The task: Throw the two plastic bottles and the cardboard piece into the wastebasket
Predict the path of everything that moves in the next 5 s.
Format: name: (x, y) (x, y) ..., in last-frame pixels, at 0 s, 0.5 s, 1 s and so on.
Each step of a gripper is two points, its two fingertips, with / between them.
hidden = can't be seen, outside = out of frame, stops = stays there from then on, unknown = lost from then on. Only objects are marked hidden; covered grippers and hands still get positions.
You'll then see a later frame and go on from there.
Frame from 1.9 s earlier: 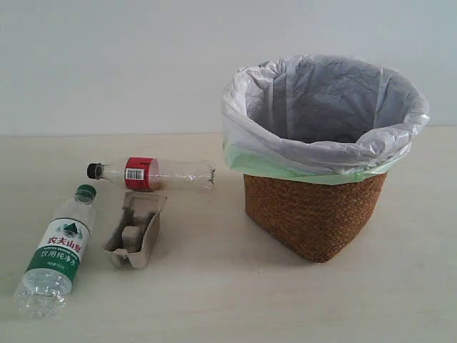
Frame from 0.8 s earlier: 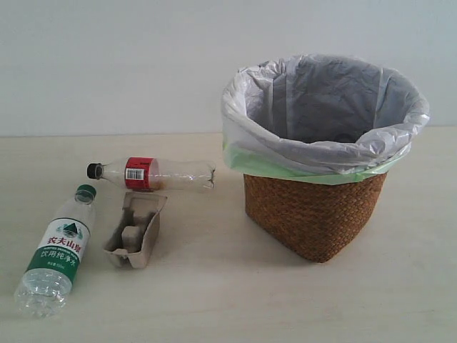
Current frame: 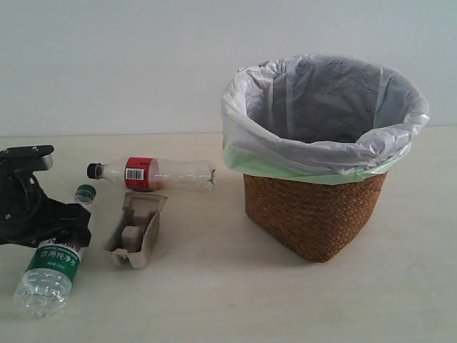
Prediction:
green-label plastic water bottle: (58, 252) (53, 242) hidden hidden (112, 73) (308, 124) (335, 150) stops
cardboard tray piece: (136, 230) (136, 230) (136, 230) (136, 230) (136, 230) (136, 230) (136, 230) (136, 230) (136, 230) (135, 231) (111, 200)
black robot gripper: (49, 242)/(87, 239) (44, 240)/(81, 237) outside outside (104, 69)/(139, 76) (228, 27)/(291, 26) (164, 43)/(225, 51) (94, 150)/(157, 159) (107, 208)/(164, 221) (117, 232)/(150, 240) (95, 205)/(120, 212)

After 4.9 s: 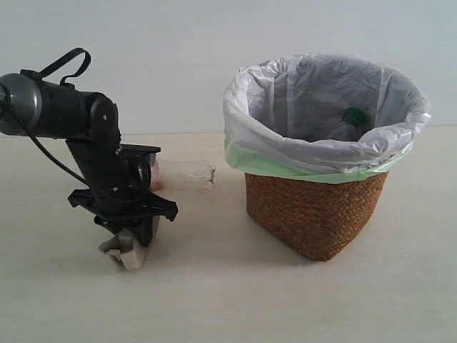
cardboard tray piece: (135, 233) (16, 66) (179, 61) (259, 118) hidden hidden hidden hidden hidden hidden hidden
red-label clear plastic bottle: (154, 174) (154, 174) (154, 174) (154, 174) (154, 174) (154, 174) (153, 176) (151, 178) (109, 169) (80, 116) (210, 93)
black robot gripper: (119, 237)/(146, 245) (1, 79)/(16, 79) (166, 68)/(192, 70) (209, 39)/(261, 41) (168, 71)/(207, 78) (145, 148)/(164, 152) (153, 181)/(166, 189) (158, 186)/(163, 207) (125, 171)/(136, 192) (82, 108)/(107, 123) outside

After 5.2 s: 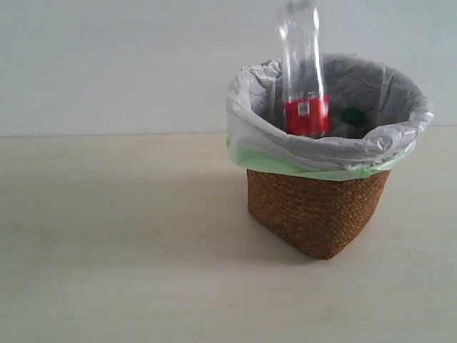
red-label clear plastic bottle: (305, 91) (315, 122) (296, 126) stops

